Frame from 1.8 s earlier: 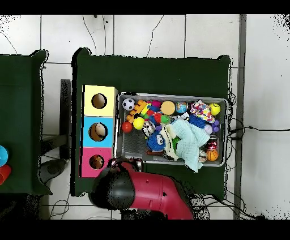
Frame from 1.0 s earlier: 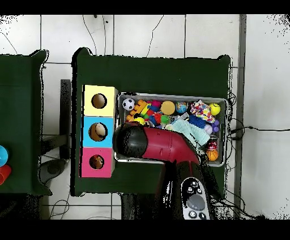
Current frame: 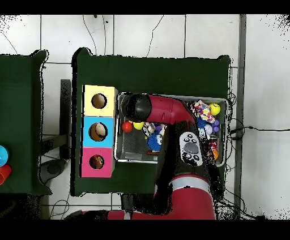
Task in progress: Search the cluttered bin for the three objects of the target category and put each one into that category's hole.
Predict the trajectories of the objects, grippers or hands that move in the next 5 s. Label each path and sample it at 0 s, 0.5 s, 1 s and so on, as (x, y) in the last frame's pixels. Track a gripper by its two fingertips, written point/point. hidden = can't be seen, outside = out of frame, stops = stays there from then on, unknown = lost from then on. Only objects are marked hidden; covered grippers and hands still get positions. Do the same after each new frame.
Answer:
red robot arm gripper: (137, 114)/(147, 115) (137, 111)/(147, 112) (138, 107)/(148, 108) (139, 103)/(148, 104) (139, 99)/(149, 100) (139, 95)/(149, 96) (139, 93)/(149, 94) (135, 93)/(145, 94) (133, 96)/(143, 97) (133, 103)/(144, 104) (133, 111)/(145, 112)

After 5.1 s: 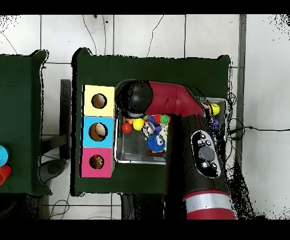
red robot arm gripper: (133, 114)/(145, 115) (131, 124)/(143, 125) (130, 130)/(142, 131) (130, 134)/(141, 135) (127, 139)/(138, 140) (125, 144)/(135, 145) (123, 147)/(133, 148) (123, 145)/(133, 146) (123, 135)/(133, 136) (122, 128)/(132, 129) (122, 124)/(132, 125)

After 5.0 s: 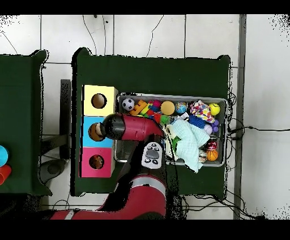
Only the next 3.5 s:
red robot arm gripper: (122, 124)/(132, 125) (124, 122)/(134, 123) (127, 122)/(137, 123) stops

